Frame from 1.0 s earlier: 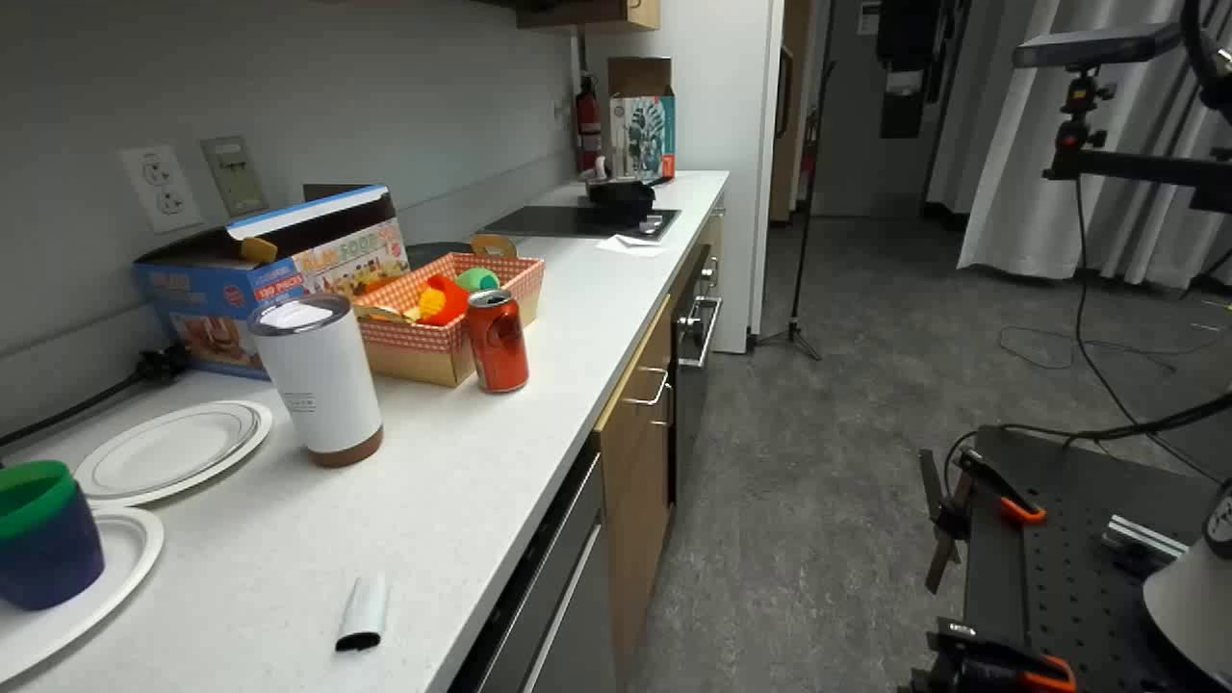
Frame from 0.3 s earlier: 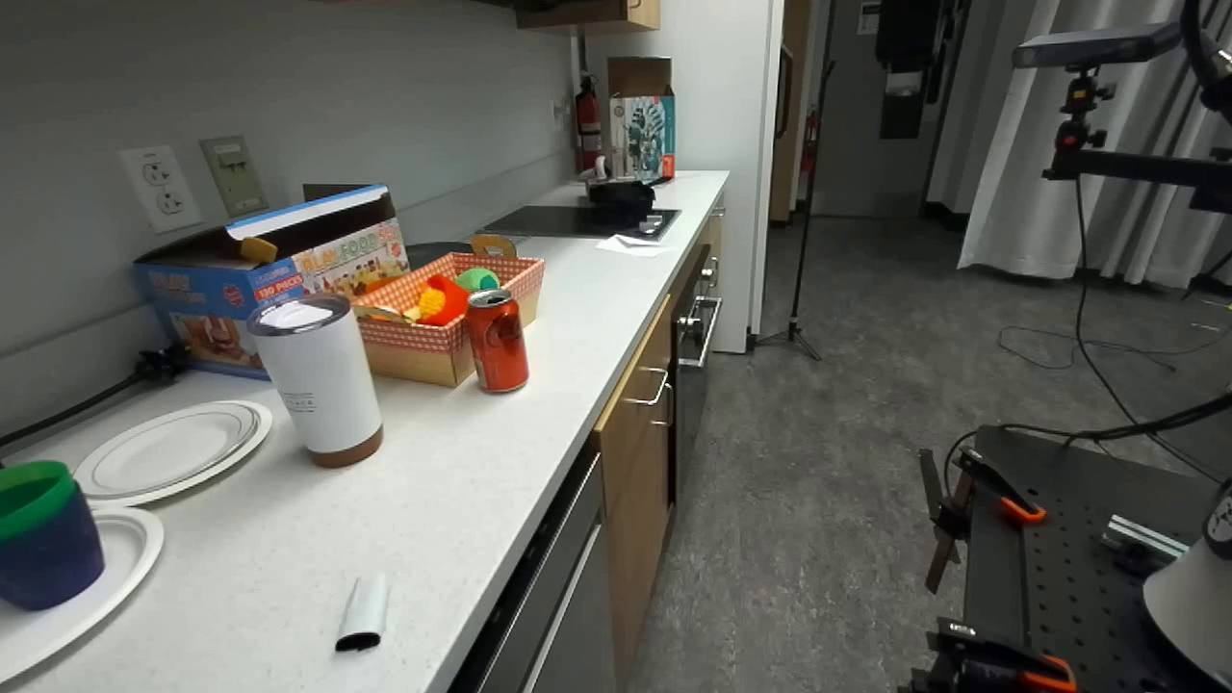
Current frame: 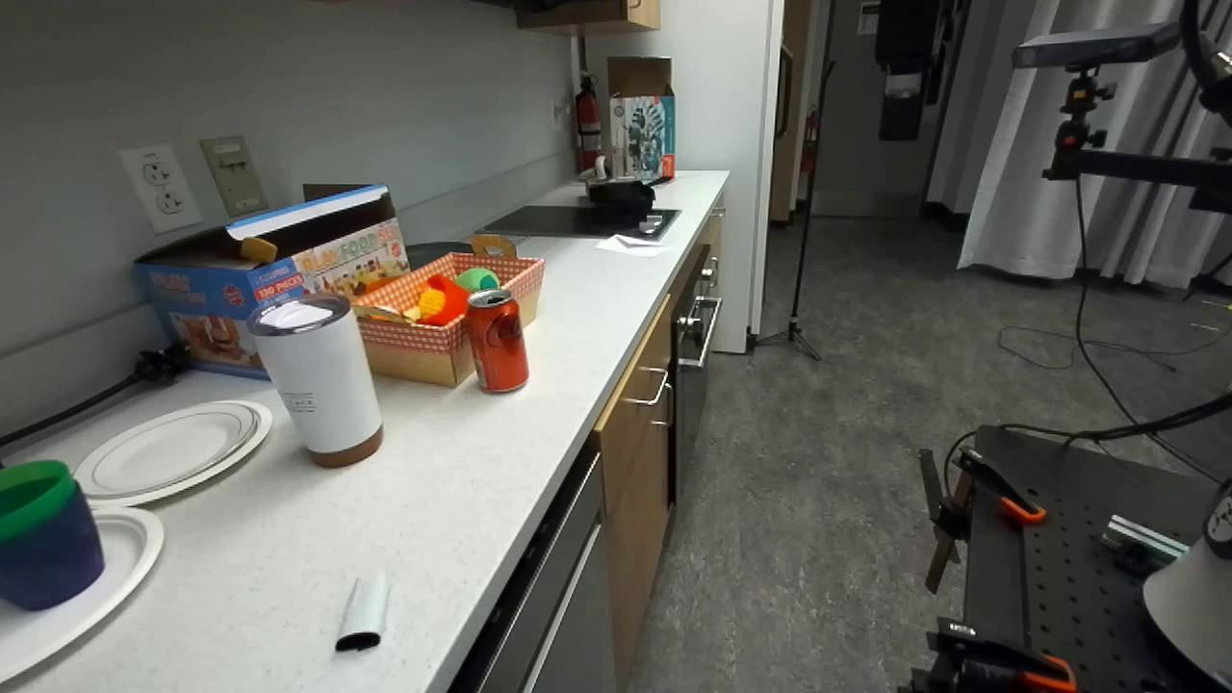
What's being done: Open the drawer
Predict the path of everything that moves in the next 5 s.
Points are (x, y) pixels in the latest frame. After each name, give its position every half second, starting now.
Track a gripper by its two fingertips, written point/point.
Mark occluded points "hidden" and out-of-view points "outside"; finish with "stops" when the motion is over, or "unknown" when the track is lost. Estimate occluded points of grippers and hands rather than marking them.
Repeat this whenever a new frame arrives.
gripper: (920, 101)/(898, 134) (874, 171)/(836, 197) (819, 248)/(768, 264) (793, 288)/(738, 302) (791, 289)/(734, 301) (776, 322)/(720, 325) (743, 357)/(689, 350) (721, 377)/(671, 363) (710, 396)/(663, 378) (708, 404)/(663, 383) (743, 408)/(695, 389)

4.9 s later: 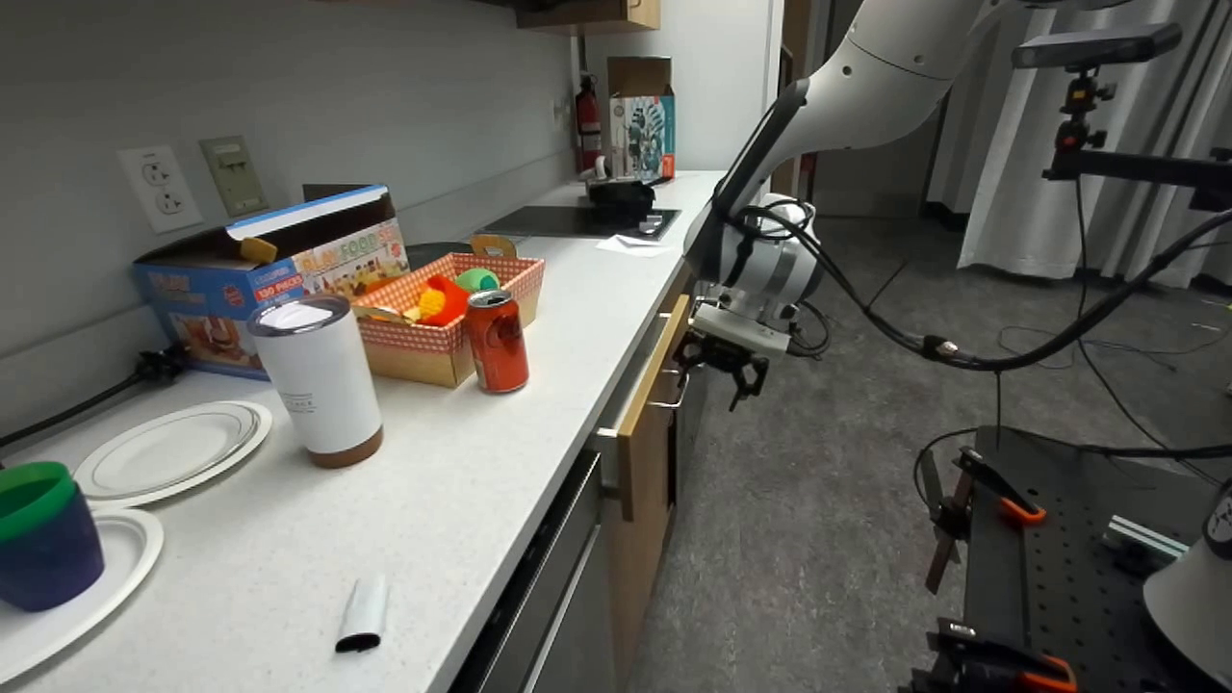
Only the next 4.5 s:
white drawer with wooden front: (645, 400) (671, 411) (710, 418) (731, 423) stops
gripper: (729, 407)/(682, 387) (790, 411)/(739, 393) (871, 425)/(817, 401) (914, 381)/(858, 355) (893, 338)/(838, 314) (860, 312)/(805, 293) (838, 269)/(784, 257) (815, 204)/(756, 190) stops

